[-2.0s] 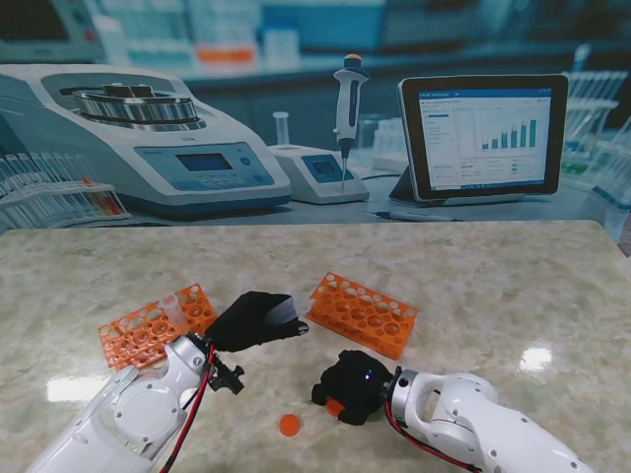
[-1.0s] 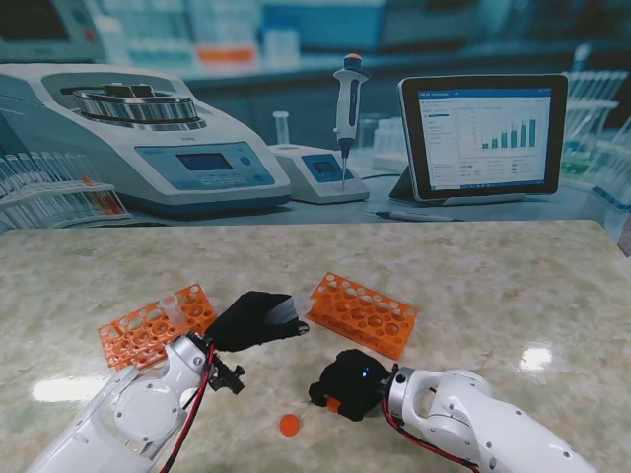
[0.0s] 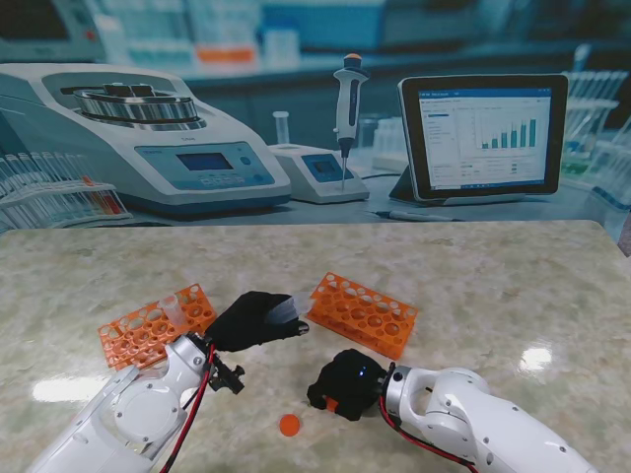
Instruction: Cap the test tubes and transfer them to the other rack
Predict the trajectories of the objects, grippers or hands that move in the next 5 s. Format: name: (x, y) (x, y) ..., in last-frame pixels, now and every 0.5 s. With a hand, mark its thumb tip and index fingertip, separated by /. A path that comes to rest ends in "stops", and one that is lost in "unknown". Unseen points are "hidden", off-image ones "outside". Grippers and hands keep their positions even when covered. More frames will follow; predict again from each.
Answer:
orange screw cap: (330, 402) (330, 402) (332, 402) (333, 399) (332, 395) (333, 390) (333, 384) (335, 376) (338, 366) (341, 354) (344, 339)
right black-gloved robot hand: (337, 411)/(317, 404) (337, 411)/(319, 406) (339, 410)/(323, 408) (341, 407)/(323, 405) (340, 402)/(323, 401) (340, 397)/(323, 397) (339, 392)/(323, 392) (340, 384)/(324, 383) (341, 373)/(325, 372) (342, 361)/(327, 360) (344, 346)/(330, 344)

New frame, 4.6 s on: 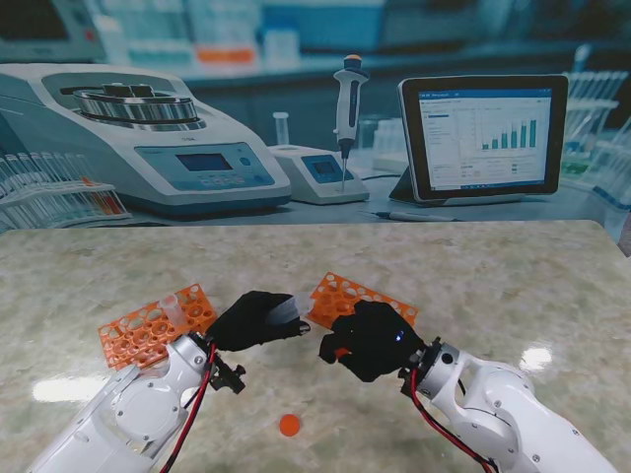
orange screw cap: (341, 352) (345, 334) (348, 317) (344, 301) (339, 292) (335, 292) (332, 296) (329, 300) (320, 314) (314, 319) (316, 317)
right black-gloved robot hand: (342, 359)/(327, 358) (344, 342)/(331, 339) (347, 325)/(335, 321) (341, 310)/(330, 305) (336, 302)/(325, 296) (334, 302)/(322, 296) (331, 306)/(319, 300) (328, 309)/(316, 303) (318, 324)/(306, 318) (314, 330)/(302, 322) (315, 328)/(303, 321)

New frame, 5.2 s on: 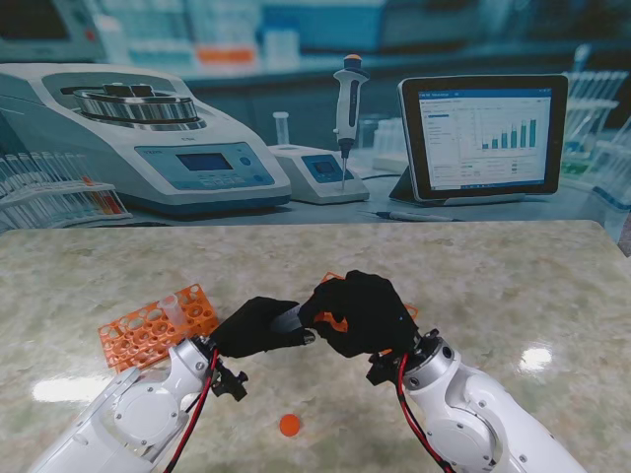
right black-gloved robot hand: (315, 326)/(304, 320) (315, 326)/(304, 321) (314, 326)/(304, 321) (313, 327)/(302, 322) (311, 330)/(300, 325) (309, 331)/(298, 326) (307, 332)/(298, 323) (305, 336)/(294, 316) (309, 334)/(294, 305) (317, 337)/(306, 296) (313, 336)/(305, 298)

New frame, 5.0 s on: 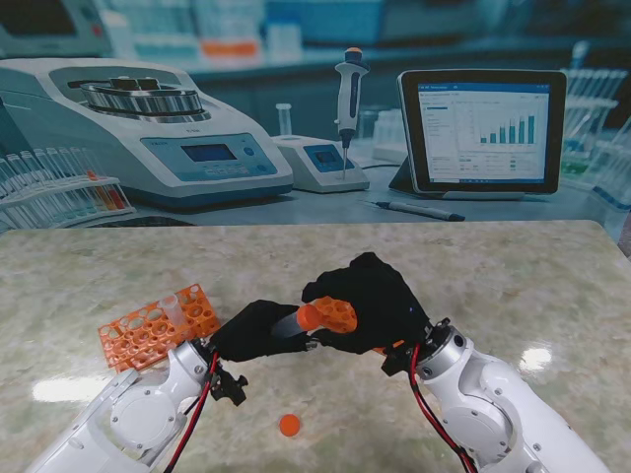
right black-gloved robot hand: (313, 336)/(305, 298) (311, 332)/(304, 300) (309, 331)/(303, 300) (308, 331)/(303, 300) (305, 330)/(303, 300) (296, 331)/(306, 303) (290, 327)/(310, 307) (293, 319)/(312, 306) (304, 329)/(308, 301) (303, 345)/(303, 304) (299, 341)/(301, 304)

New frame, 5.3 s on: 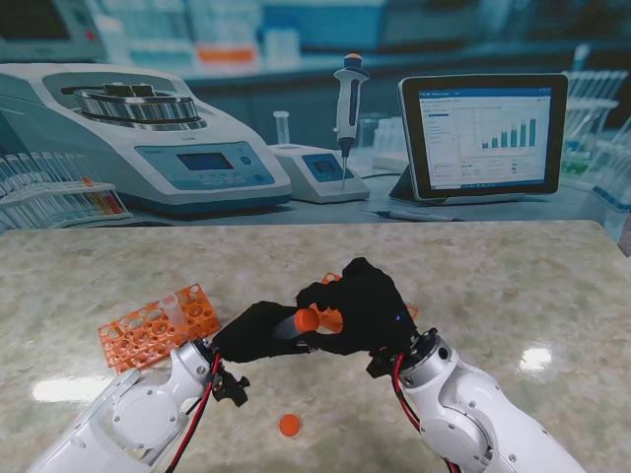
right black-gloved robot hand: (299, 339)/(301, 304) (295, 338)/(301, 303) (289, 335)/(301, 302) (287, 313)/(304, 300) (297, 322)/(305, 293) (301, 331)/(307, 296) (302, 338)/(307, 300) (299, 336)/(307, 300) (293, 337)/(305, 301) (295, 323)/(309, 300) (297, 308)/(314, 299)

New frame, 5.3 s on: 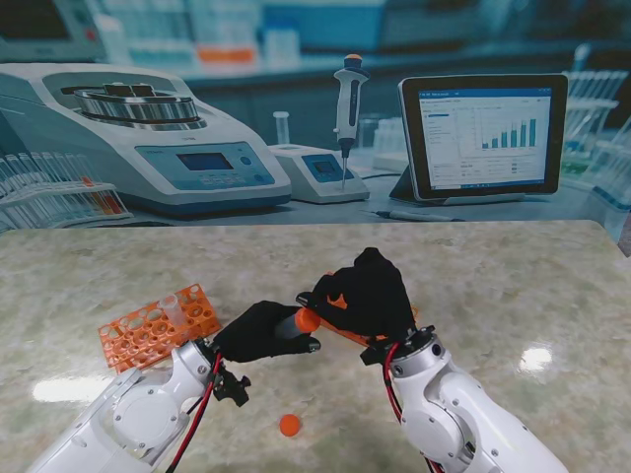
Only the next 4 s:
right black-gloved robot hand: (299, 299)/(317, 299) (300, 331)/(310, 300) (297, 338)/(305, 301) (296, 338)/(306, 302) (291, 335)/(306, 301) (288, 332)/(308, 301) (284, 331)/(310, 302) (288, 323)/(310, 300) (296, 319)/(309, 290)

